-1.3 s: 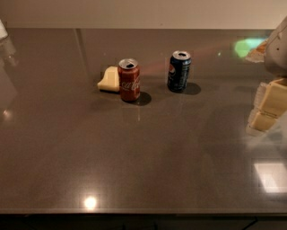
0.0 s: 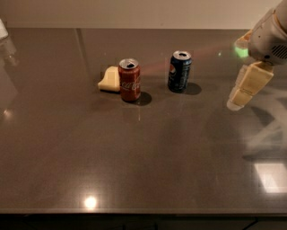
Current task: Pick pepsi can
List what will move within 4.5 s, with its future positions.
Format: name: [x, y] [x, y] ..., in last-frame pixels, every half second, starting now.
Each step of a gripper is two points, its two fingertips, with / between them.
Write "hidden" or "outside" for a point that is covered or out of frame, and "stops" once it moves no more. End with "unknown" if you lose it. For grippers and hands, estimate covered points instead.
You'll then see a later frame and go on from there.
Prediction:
blue Pepsi can: [179, 72] [179, 72] [179, 72] [179, 72] [179, 72] [179, 72] [179, 72] [179, 72] [179, 73] [183, 65]
robot gripper with tan fingers: [233, 107]/[236, 44] [216, 95]/[223, 40] [197, 87]/[207, 39] [189, 86]/[203, 41] [181, 84]/[198, 43] [176, 83]/[193, 45] [171, 82]/[188, 49] [168, 79]/[180, 57] [170, 76]/[177, 62] [174, 69]/[180, 55]

